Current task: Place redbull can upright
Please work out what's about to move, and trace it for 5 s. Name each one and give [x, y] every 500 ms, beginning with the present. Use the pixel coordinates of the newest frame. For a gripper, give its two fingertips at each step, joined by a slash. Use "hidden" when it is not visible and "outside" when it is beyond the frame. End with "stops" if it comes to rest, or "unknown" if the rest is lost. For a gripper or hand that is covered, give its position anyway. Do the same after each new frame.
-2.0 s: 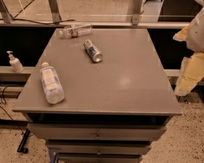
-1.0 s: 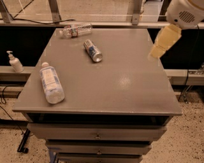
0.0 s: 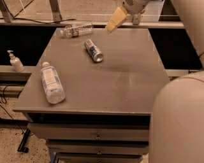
Red Bull can: [93, 51] [93, 51] [93, 51] [93, 51] [93, 51] [93, 51] [93, 51] [93, 51] [95, 50] [93, 48] [98, 40]
robot gripper with yellow fingers: [107, 32]/[141, 17] [98, 32]/[133, 19] [90, 32]/[125, 20] [85, 42]/[119, 31] [81, 43]/[115, 35] [77, 43]/[111, 37] [72, 48]/[106, 43] [79, 52]/[104, 46] [87, 51]/[100, 47] [85, 48]/[97, 44] [88, 37]/[100, 33]

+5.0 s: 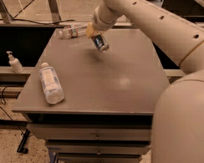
Red Bull can: [98, 40] [100, 38] [103, 34] [107, 32] [108, 32] [117, 35] [123, 40] [123, 45] [123, 47] [123, 48] [125, 48]
robot gripper with yellow fingers: [88, 37]/[100, 33] [89, 32]/[97, 27] [93, 28]/[99, 22] [98, 25]/[103, 20] [99, 25]/[104, 20] [109, 29]/[114, 23] [115, 34]/[120, 27] [116, 41]/[121, 33] [116, 43]/[121, 34] [116, 44]/[122, 35] [118, 44]/[124, 35]

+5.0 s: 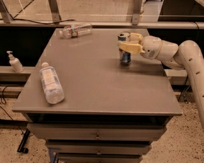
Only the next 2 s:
Red Bull can: [125, 48] [126, 49] [129, 51] [127, 51] [129, 51]
robot gripper with yellow fingers: [118, 44]/[124, 35] [118, 47]/[125, 36] [119, 54]/[128, 34] [127, 58]/[136, 33] [135, 56]/[148, 29]

